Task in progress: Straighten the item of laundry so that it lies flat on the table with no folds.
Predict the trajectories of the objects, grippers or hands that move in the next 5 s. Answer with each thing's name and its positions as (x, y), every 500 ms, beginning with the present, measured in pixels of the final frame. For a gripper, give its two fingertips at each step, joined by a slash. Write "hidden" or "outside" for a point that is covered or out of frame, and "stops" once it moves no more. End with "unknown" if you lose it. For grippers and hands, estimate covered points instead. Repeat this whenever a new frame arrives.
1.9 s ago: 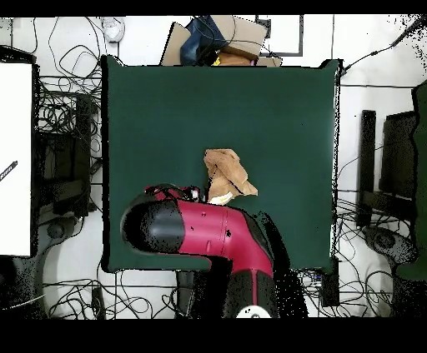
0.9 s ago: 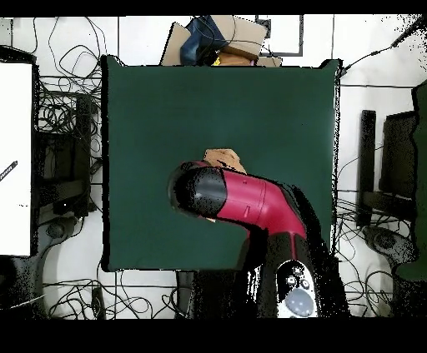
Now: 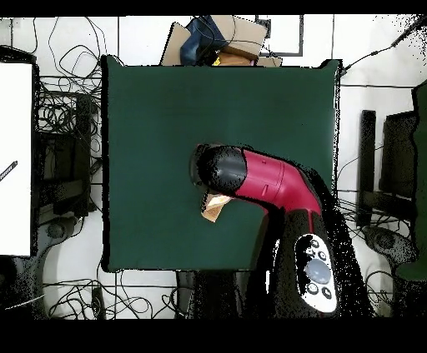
gripper: (212, 152)/(227, 153) (212, 144)/(227, 146) (210, 142)/(225, 144) (213, 141)/(227, 143) (214, 144)/(228, 146) (208, 146)/(222, 148) (214, 146)/(228, 147) (220, 148)/(234, 150) (220, 154)/(233, 155) (219, 158)/(233, 159) (216, 160)/(230, 161)

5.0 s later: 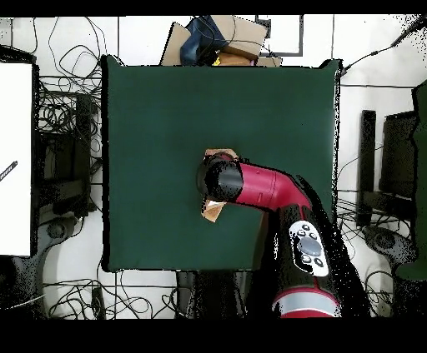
gripper: (216, 160)/(230, 161) (213, 162)/(227, 163) (214, 162)/(228, 162) (214, 170)/(227, 169) (211, 181)/(224, 181) (210, 188)/(223, 187) (211, 184)/(224, 183) (206, 178)/(219, 177) (197, 172)/(210, 169) (191, 171)/(204, 167) (206, 173)/(219, 169)

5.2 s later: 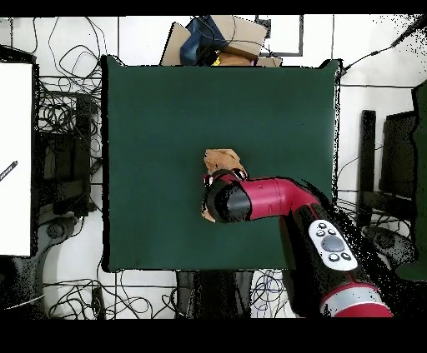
tan towel: (225, 182) (225, 182) (225, 183) (224, 182) (223, 181) (223, 180) (223, 178) (223, 175) (222, 170) (219, 164) (216, 159)
gripper: (215, 174)/(228, 171) (221, 180)/(233, 176) (217, 185)/(229, 181) (216, 184)/(228, 179) (220, 181)/(226, 179) (223, 178)/(223, 178) (222, 176)/(222, 175) (224, 168)/(224, 168) (222, 162)/(223, 162) (217, 158)/(217, 158) (213, 155)/(213, 155)

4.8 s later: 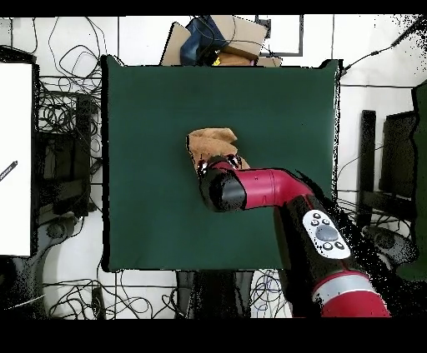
tan towel: (216, 161) (215, 157) (218, 156) (222, 155) (223, 152) (216, 150) (210, 148) stops
gripper: (214, 157)/(214, 156) (213, 153)/(213, 153) (218, 154)/(218, 154) (227, 153)/(227, 153) (227, 147)/(227, 147) (221, 148)/(224, 148) (208, 148)/(222, 147) (207, 147)/(221, 147) (209, 154)/(223, 154) (205, 158)/(219, 158) (203, 157)/(216, 157)

